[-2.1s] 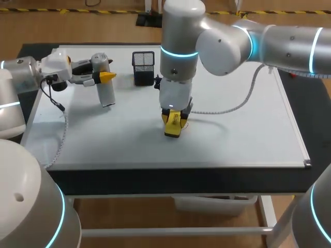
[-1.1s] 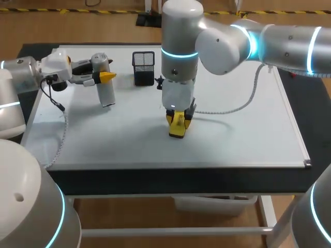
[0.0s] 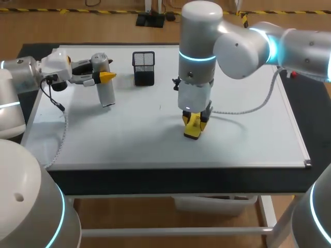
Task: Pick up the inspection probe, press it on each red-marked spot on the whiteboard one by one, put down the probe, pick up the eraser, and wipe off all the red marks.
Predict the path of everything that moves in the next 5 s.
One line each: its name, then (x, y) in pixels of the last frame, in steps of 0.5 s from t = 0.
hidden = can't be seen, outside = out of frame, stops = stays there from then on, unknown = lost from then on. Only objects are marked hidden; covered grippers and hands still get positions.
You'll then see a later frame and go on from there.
yellow whiteboard eraser: (195, 125) (199, 116) (201, 109) (203, 106) (205, 97) (207, 85) (205, 74) (202, 64) (197, 60) (193, 60) (190, 60)
robot's right gripper: (196, 126) (199, 118) (205, 104) (204, 104) (205, 100) (207, 85) (207, 71) (203, 63) (198, 60) (192, 60) (191, 60)

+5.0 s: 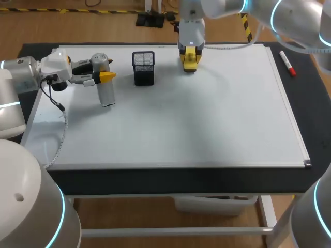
robot's right gripper: (191, 60) (190, 62) (191, 63) (189, 63) (192, 60) (197, 54) (208, 45) (223, 36) (233, 27) (236, 22) (236, 21)

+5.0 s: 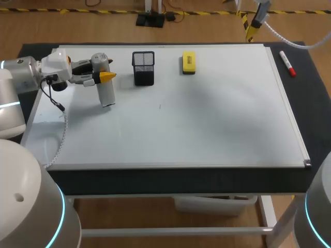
gray cylindrical inspection probe: (103, 80) (106, 76) (111, 61) (118, 43) (130, 29) (136, 30) (138, 33) (139, 37) (141, 41) (142, 47) (143, 51)
robot's left gripper: (109, 67) (110, 65) (116, 47) (123, 27) (136, 15) (142, 16) (146, 20) (147, 24) (148, 28) (149, 34) (150, 39)

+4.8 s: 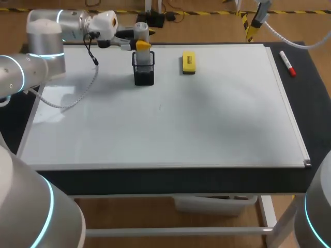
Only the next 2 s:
gray cylindrical inspection probe: (143, 50) (143, 54) stops
robot's left gripper: (149, 37) (150, 42) (150, 45) (150, 45) (147, 43)

